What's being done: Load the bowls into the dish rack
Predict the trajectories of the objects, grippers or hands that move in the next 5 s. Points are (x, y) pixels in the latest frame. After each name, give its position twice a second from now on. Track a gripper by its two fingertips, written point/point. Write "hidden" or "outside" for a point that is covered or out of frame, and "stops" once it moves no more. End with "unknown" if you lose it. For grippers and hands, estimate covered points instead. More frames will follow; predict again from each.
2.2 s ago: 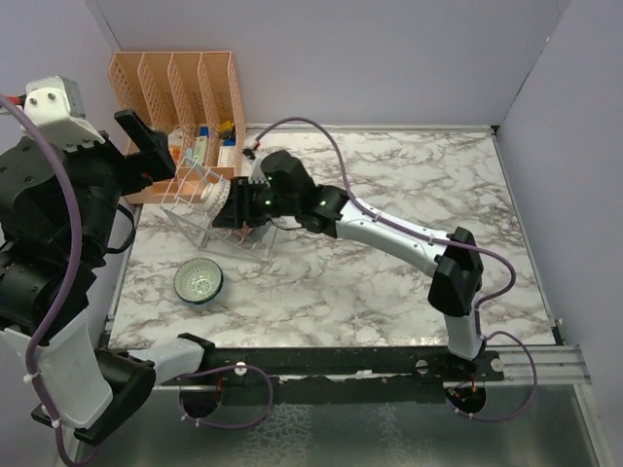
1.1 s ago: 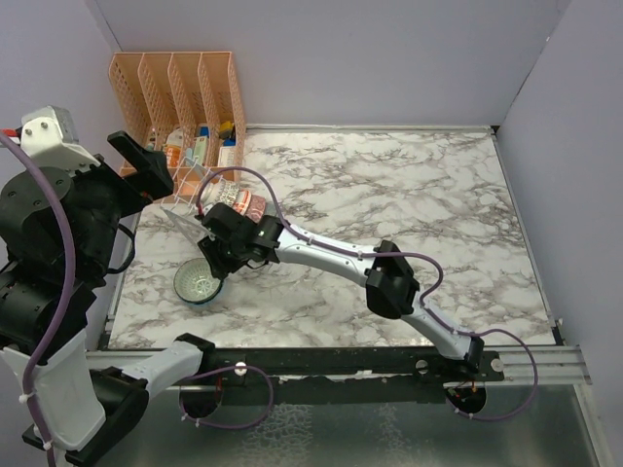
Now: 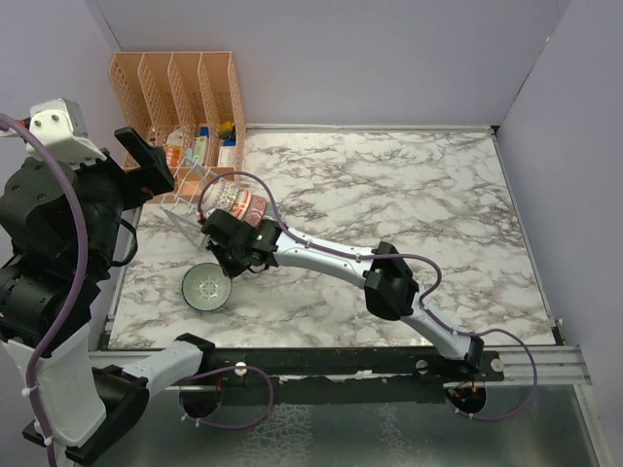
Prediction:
pale green patterned bowl: (206, 287) (228, 286) (247, 293) (264, 292) (264, 290) (264, 289) hidden hidden hidden hidden (231, 202)
green leaf-print bowl: (204, 288) (224, 285) (221, 285) (217, 289) (203, 291) (190, 292) (185, 287) (184, 285) (188, 290) (193, 293) (199, 295)
robot's left gripper: (108, 162)/(161, 146) (112, 159)/(165, 143) (112, 159)/(164, 143) (113, 159)/(164, 143) (113, 159)/(165, 143) (115, 158)/(166, 141) (114, 160)/(164, 142) (113, 160)/(163, 143) (111, 164)/(161, 146) (108, 166)/(159, 149) (95, 157)/(149, 140)
robot's right gripper: (227, 271)/(227, 271) (245, 271)/(245, 271) (260, 276)/(260, 276) (283, 279)/(283, 279) (273, 276)/(285, 267) (246, 307)/(256, 289) (248, 318)/(257, 301) (253, 311)/(258, 303) (255, 308)/(258, 304) (245, 291)/(245, 291) (230, 222)/(230, 222)

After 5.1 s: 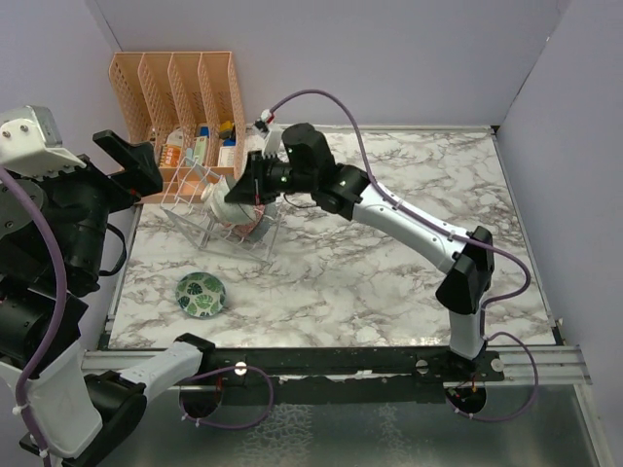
pale green patterned bowl: (231, 202) (206, 177) (202, 176) (201, 180) (201, 188) (205, 191) stops
robot's left gripper: (94, 157)/(148, 140) (94, 154)/(148, 137) (94, 153)/(149, 138) (95, 153)/(151, 140) (98, 153)/(154, 140) (102, 151)/(158, 139) (105, 148)/(161, 135) (106, 147)/(160, 131) (113, 158)/(165, 141) (114, 166)/(164, 148) (112, 169)/(163, 151)
robot's right gripper: (224, 202)/(224, 202) (207, 161)/(207, 161) (213, 159)/(213, 159) (213, 170)/(213, 170) (212, 173)/(212, 175) (218, 181)/(217, 188) (227, 189)/(228, 196) (226, 209)/(233, 212) (214, 298)/(224, 290) (212, 291)/(222, 281) (209, 288)/(217, 280)

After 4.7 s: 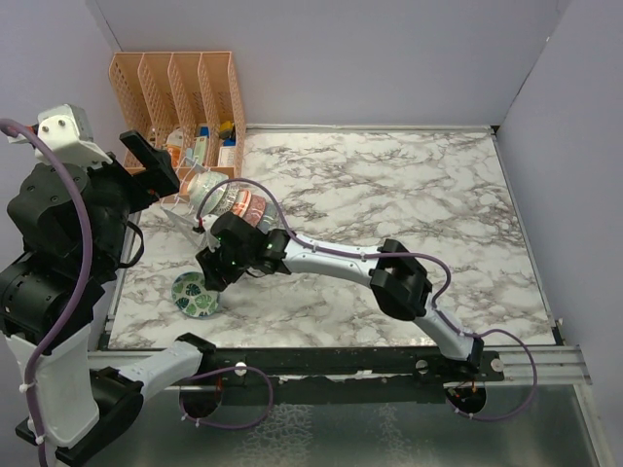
green leaf-print bowl: (196, 295) (198, 295) (230, 294) (263, 283) (296, 272) (322, 263) (320, 263) hidden (252, 175) (224, 155) (197, 158)
robot's left gripper: (116, 167)/(166, 149) (108, 170)/(159, 152) (103, 167)/(156, 149) (112, 160)/(164, 144) (116, 162)/(167, 146) (115, 166)/(166, 149) (109, 165)/(160, 148) (108, 165)/(160, 148) (101, 160)/(154, 143) (89, 152)/(144, 134) (88, 152)/(143, 135)
robot's right gripper: (207, 288)/(216, 279) (211, 285)/(212, 284) (250, 277)/(250, 277) (330, 251)/(330, 251) (328, 259)/(344, 253) (304, 272)/(318, 260) (302, 282)/(311, 274) (311, 269)/(311, 269) (253, 196)/(253, 196) (223, 153)/(223, 153) (204, 143)/(204, 143)

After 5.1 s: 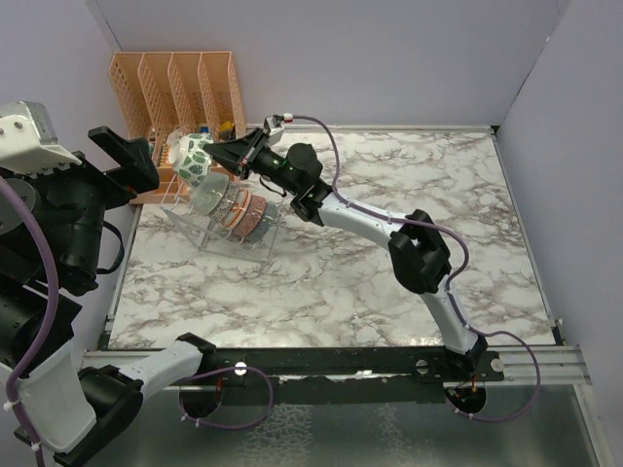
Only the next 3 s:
green leaf-print bowl: (191, 159) (190, 169) (190, 178) (192, 184) (194, 186) stops
robot's left gripper: (88, 152)/(143, 135) (93, 153)/(149, 137) (94, 154)/(150, 138) (94, 155)/(150, 139) (94, 155)/(150, 140) (99, 154)/(155, 140) (141, 148)/(193, 139)
robot's right gripper: (204, 149)/(204, 149) (203, 158)/(203, 158) (201, 166)/(201, 166) (203, 173)/(203, 175) (203, 178)/(204, 183) (207, 182)/(209, 189) (226, 187)/(230, 193)

